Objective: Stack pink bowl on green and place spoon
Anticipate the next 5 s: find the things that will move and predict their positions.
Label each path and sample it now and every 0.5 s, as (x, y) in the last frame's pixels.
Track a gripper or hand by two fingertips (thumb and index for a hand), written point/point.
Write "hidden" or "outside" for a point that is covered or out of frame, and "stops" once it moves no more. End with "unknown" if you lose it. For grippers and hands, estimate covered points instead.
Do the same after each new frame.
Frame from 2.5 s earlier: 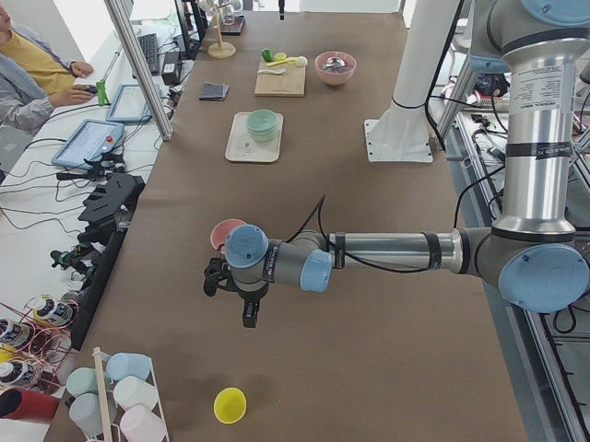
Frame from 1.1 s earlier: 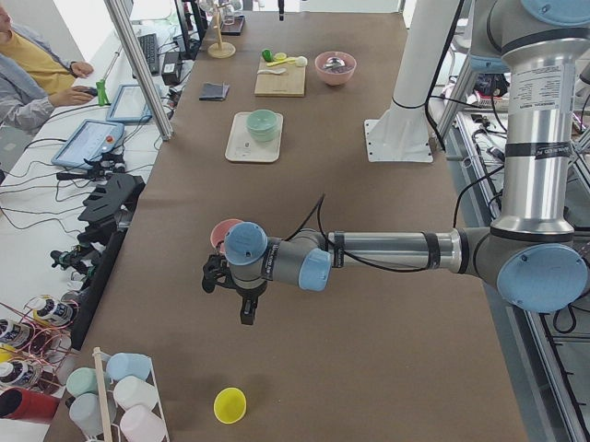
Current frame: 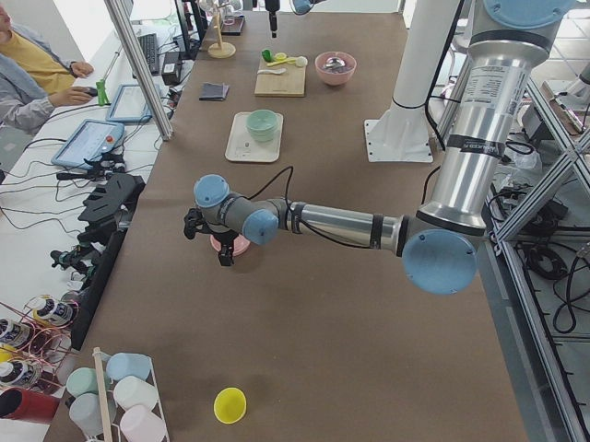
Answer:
small pink bowl: (230, 238) (230, 238) (226, 211) (222, 181) (232, 148) (251, 112) (256, 108) (260, 108) (261, 109) (258, 113) (260, 118)
robot's left gripper: (231, 261)/(236, 236) (236, 264)/(241, 243) (241, 259)/(244, 248) (232, 223)/(232, 222) (232, 155)/(233, 154) (255, 124)/(255, 123) (266, 124)/(266, 123) (266, 122)/(266, 121) (261, 122)/(262, 121) (259, 125)/(259, 124) (254, 130)/(254, 118)
robot's right gripper: (272, 40)/(271, 32) (269, 44)/(268, 37) (269, 45)/(267, 38) (266, 45)/(265, 37) (263, 48)/(262, 40) (266, 57)/(266, 49) (266, 59)/(267, 50) (266, 60)/(267, 52) (264, 63)/(265, 54) stops

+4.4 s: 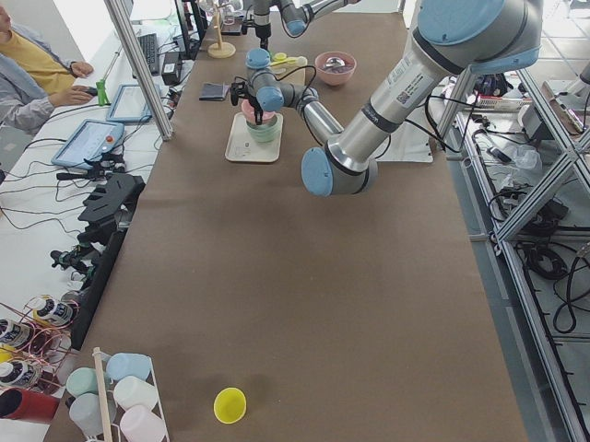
white spoon: (272, 71) (272, 71) (272, 71) (272, 71) (270, 71) (269, 70) (266, 75) (261, 88) (256, 101) (260, 106) (264, 112)
robot's left gripper: (259, 124)/(259, 123) (256, 129)/(256, 120) (249, 138)/(249, 120) (243, 144)/(244, 125) (241, 144)/(242, 125) (240, 146)/(242, 126) (243, 166)/(247, 144) (255, 213)/(261, 190) (256, 221)/(261, 197) stops
robot's right gripper: (264, 64)/(265, 55) (265, 65)/(266, 56) (266, 68)/(267, 59) (270, 73)/(270, 65) (271, 74)/(271, 69) (270, 73)/(270, 72) (257, 76)/(258, 75) (251, 92)/(252, 91) (252, 105)/(252, 104) (252, 109)/(257, 106) (254, 92)/(262, 85)

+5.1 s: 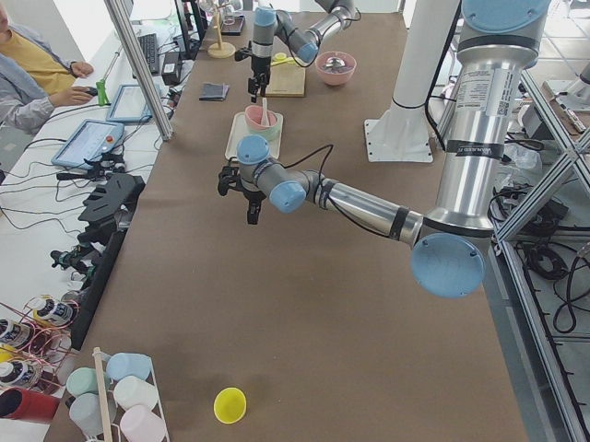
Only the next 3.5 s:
hand on the left: (88, 87)/(93, 96) (88, 87)/(93, 96) (88, 87)/(93, 96) (88, 87)/(93, 96) (88, 87)/(93, 96) (86, 87)/(91, 95) (77, 83)/(78, 89) (29, 44)/(26, 37)
robot's left gripper: (252, 223)/(257, 200) (246, 255)/(252, 230) (254, 280)/(259, 252) (260, 299)/(264, 269) (263, 310)/(265, 279) (261, 314)/(263, 282) stops
robot's right gripper: (255, 86)/(262, 79) (261, 53)/(262, 44) (267, 28)/(266, 18) (270, 23)/(269, 15) (272, 24)/(269, 16) (274, 25)/(272, 17) (275, 25)/(273, 18) (278, 27)/(275, 22)

